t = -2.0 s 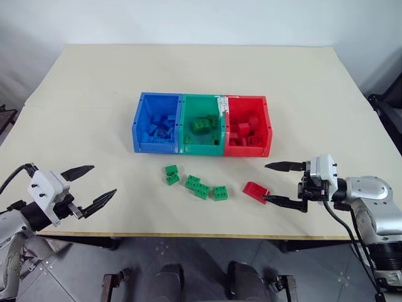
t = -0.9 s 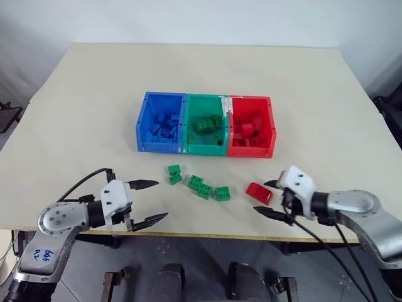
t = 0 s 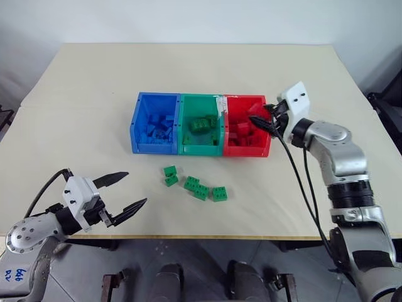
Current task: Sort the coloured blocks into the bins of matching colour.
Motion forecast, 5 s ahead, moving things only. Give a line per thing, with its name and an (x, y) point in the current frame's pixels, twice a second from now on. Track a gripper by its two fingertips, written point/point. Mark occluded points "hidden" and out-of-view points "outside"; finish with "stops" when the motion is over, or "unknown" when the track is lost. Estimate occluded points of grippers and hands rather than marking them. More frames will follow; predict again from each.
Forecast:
red curved block: (259, 112) (244, 118) (238, 117) hidden hidden hidden (233, 116) (235, 117) (234, 119) hidden (229, 119)
green square block: (219, 194) (222, 194) (217, 193) (212, 157) (202, 123) (188, 134) (187, 134) (189, 134) (187, 134) (183, 135) (183, 135)
green square block: (201, 193) (203, 192) (200, 192) (199, 192) (198, 192) (197, 192) (195, 190) (199, 184) (198, 169) (196, 135) (195, 136)
green square block: (192, 184) (194, 183) (190, 183) (189, 183) (189, 183) (187, 183) (185, 183) (186, 183) (184, 183) stops
small green block: (171, 181) (175, 179) (170, 181) (169, 181) (169, 181) (167, 181) (166, 181) (167, 181) (166, 181) stops
small green block: (170, 171) (173, 170) (168, 171) (168, 171) (167, 171) (165, 171) (164, 172) (166, 171) (164, 172) stops
left gripper: (129, 173)/(148, 198) (158, 171)/(171, 201) (153, 182)/(163, 211) (140, 182)/(154, 210) (127, 183)/(144, 210) (137, 177)/(153, 204) (154, 174)/(166, 204) (127, 188)/(144, 215) (123, 185)/(141, 211) (113, 178)/(133, 202) (112, 172)/(128, 197)
right gripper: (261, 106)/(249, 117) (283, 158)/(275, 183) (234, 175)/(235, 202) (219, 147)/(214, 166) (208, 109)/(195, 124) (224, 125)/(211, 150) (245, 171)/(239, 199) (197, 178)/(189, 201) (197, 157)/(189, 172) (207, 117)/(194, 137) (258, 179)/(258, 210)

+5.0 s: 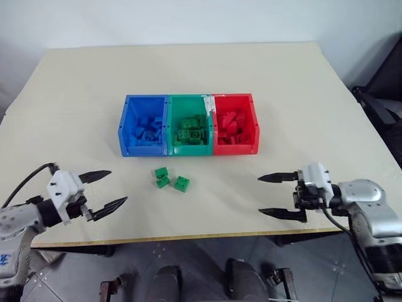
red curved block: (229, 119) (236, 120) (241, 120) (240, 120) (234, 119) (239, 120) (240, 120) (241, 120) (238, 120) (231, 119) (241, 120)
green square block: (183, 135) (190, 134) (194, 133) (193, 135) (189, 137) (194, 137) (195, 137) (196, 137) (193, 137) (187, 138) (195, 137)
green square block: (195, 136) (202, 136) (206, 135) (205, 136) (200, 137) (206, 137) (206, 137) (207, 137) (205, 137) (199, 137) (209, 137)
green square block: (182, 184) (187, 182) (194, 183) (202, 120) (186, 128) (191, 127) (191, 127) (192, 127) (189, 127) (182, 128) (192, 127)
small green block: (163, 182) (169, 181) (173, 181) (171, 180) (167, 182) (171, 181) (172, 179) (173, 177) (183, 149) (192, 135) (202, 134)
small green block: (161, 172) hidden hidden (170, 170) (165, 171) (170, 170) (172, 169) (173, 169) (171, 168) (165, 170) (173, 167)
left gripper: (112, 172)/(128, 197) (187, 170)/(187, 199) (193, 177)/(194, 189) (196, 112)/(205, 128) (171, 118)/(184, 144) (133, 155)/(149, 180) (155, 167)/(166, 185) (172, 175)/(177, 182) (164, 147)/(173, 162) (151, 136)/(164, 159) (115, 162)/(133, 186)
right gripper: (258, 179)/(258, 210) (258, 179)/(256, 213) (261, 186)/(257, 219) (279, 150)/(262, 176) (260, 151)/(249, 182) (241, 163)/(240, 195) (249, 170)/(247, 202) (261, 175)/(254, 205) (266, 166)/(256, 196) (264, 153)/(252, 184) (241, 161)/(239, 193)

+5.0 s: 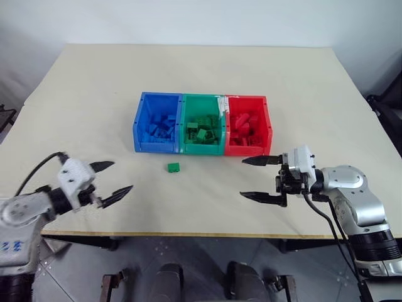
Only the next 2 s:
small green block: (173, 167) (171, 168) (181, 141) (194, 114) (192, 136)
left gripper: (115, 162)/(133, 186) (167, 156)/(177, 179) (180, 138)/(186, 148) (190, 100)/(201, 114) (160, 117)/(175, 139)
right gripper: (241, 161)/(239, 193) (252, 170)/(247, 201) (262, 167)/(252, 197) (275, 162)/(259, 189) (274, 160)/(259, 187)

